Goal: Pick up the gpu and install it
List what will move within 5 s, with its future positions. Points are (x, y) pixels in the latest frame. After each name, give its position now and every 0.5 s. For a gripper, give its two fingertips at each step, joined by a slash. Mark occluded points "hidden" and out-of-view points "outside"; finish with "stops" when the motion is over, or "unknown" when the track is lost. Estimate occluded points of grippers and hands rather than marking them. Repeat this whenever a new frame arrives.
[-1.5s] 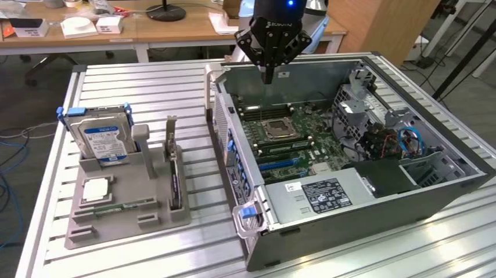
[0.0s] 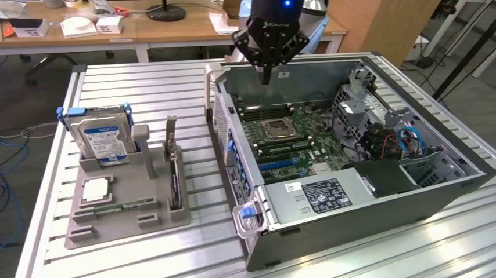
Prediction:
gripper: (264, 83)/(263, 83) (262, 83)/(262, 83) (261, 83)/(261, 83) (259, 83)/(259, 83) (258, 83)/(257, 83) (255, 84)/(255, 84) (252, 84)/(252, 84) (250, 84)/(249, 84) (247, 85)/(247, 85) stops

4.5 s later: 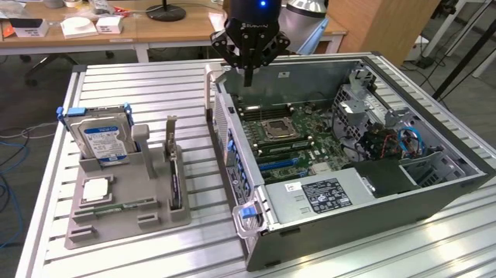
gripper: (246, 85)/(246, 85) (244, 85)/(244, 85) (242, 85)/(242, 85) (241, 85)/(241, 85) (241, 85)/(241, 85) (240, 85)/(240, 85) (237, 86)/(237, 86) (234, 86)/(234, 86) (232, 86)/(232, 86) stops

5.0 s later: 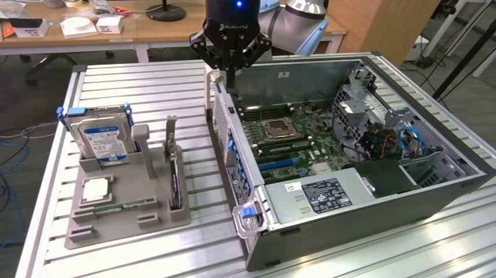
gripper: (229, 87)/(228, 87) (226, 87)/(226, 87) (224, 87)/(224, 87) (221, 88)/(221, 88) (217, 88)/(217, 88) (214, 89)/(213, 89) (210, 89)/(210, 89) (207, 89)/(206, 89) (203, 90)/(203, 90) (198, 90)/(198, 90) (194, 91)/(194, 91)

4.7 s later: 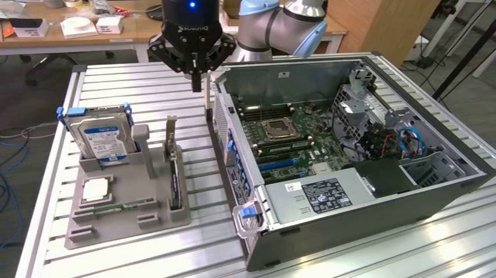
gripper: (196, 90)/(196, 90) (193, 91)/(193, 91) (190, 91)/(189, 91) (186, 91)/(186, 91) (184, 92)/(183, 92) (182, 92)/(181, 92) (182, 92)/(181, 92) (182, 92)/(181, 92) (182, 92)/(181, 92) (186, 92)/(177, 92) (191, 91)/(171, 92)

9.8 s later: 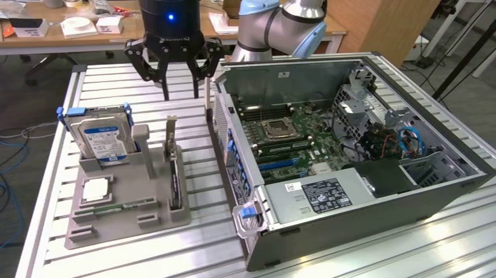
gripper: (195, 97)/(168, 99) (195, 98)/(168, 99) (194, 99)/(168, 101) (194, 99)/(168, 101) (194, 100)/(168, 101) (194, 101)/(168, 102) (194, 102)/(168, 104) (194, 104)/(168, 106) (194, 106)/(168, 108) (194, 108)/(168, 110) (194, 110)/(168, 112)

